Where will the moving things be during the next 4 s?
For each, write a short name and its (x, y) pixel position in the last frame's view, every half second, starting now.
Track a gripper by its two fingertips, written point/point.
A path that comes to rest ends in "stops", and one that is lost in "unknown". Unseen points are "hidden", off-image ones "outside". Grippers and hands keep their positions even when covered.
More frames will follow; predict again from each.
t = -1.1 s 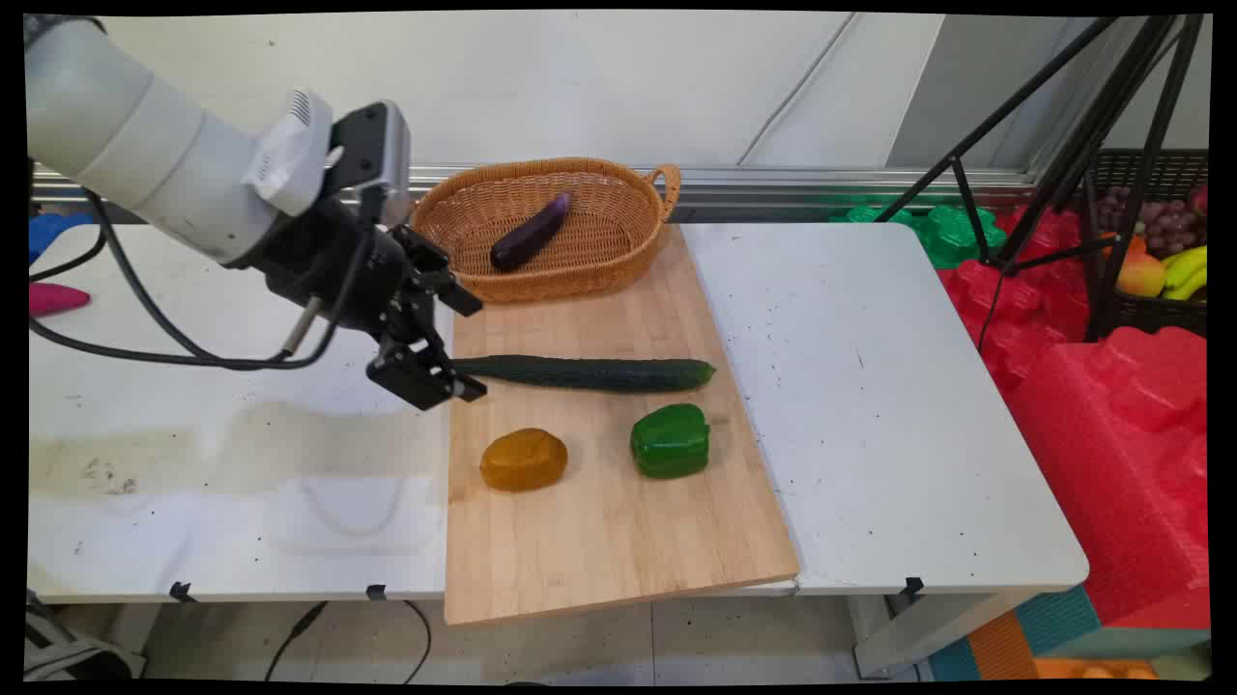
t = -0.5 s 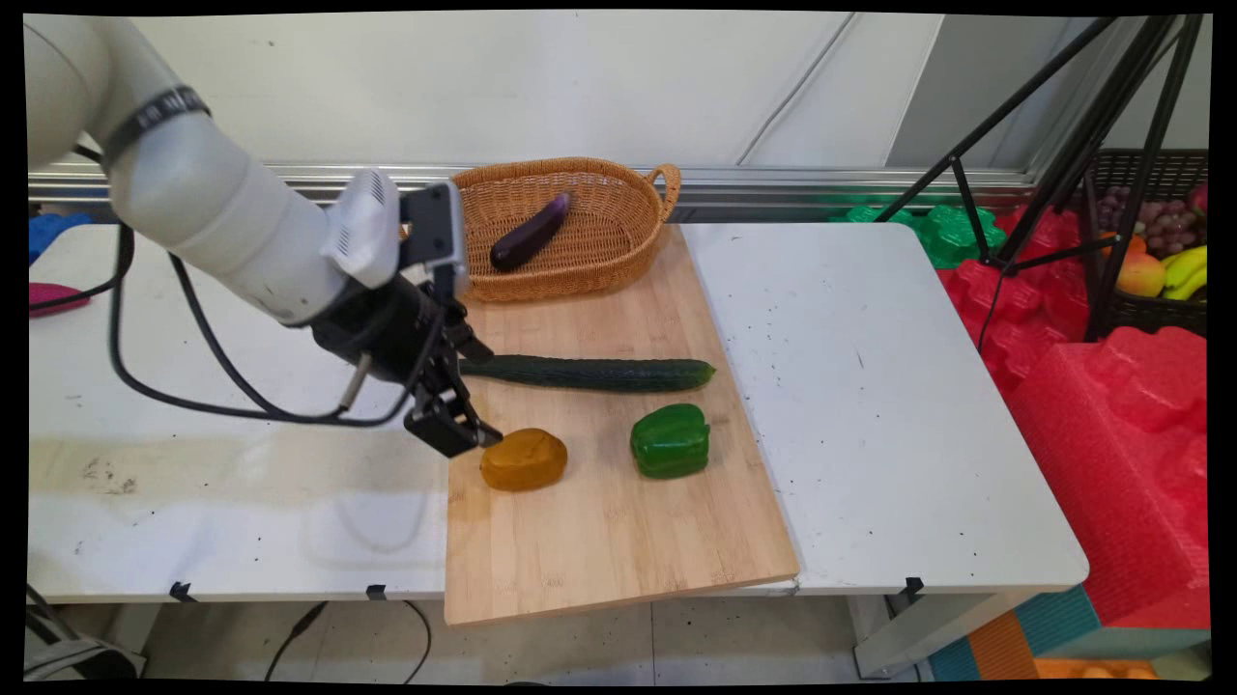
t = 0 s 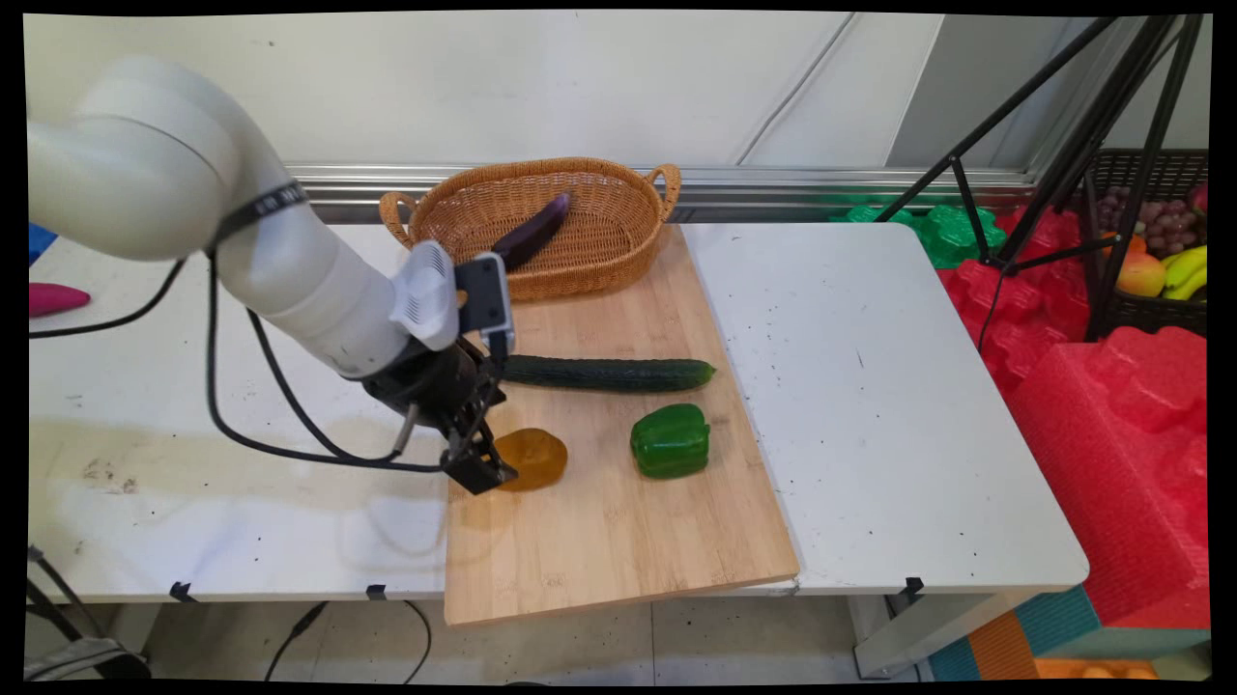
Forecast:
yellow-brown potato: (524, 459) (524, 459) (532, 456) (551, 396) (575, 286) (592, 200) (598, 180) (599, 201) (597, 218)
black robot gripper: (510, 475)/(501, 396) (525, 490)/(515, 416) (539, 477)/(528, 429) (561, 418)/(548, 372) (591, 305)/(574, 264) (611, 213)/(591, 180) (616, 190)/(595, 163) (617, 211)/(595, 184) (617, 226)/(594, 199)

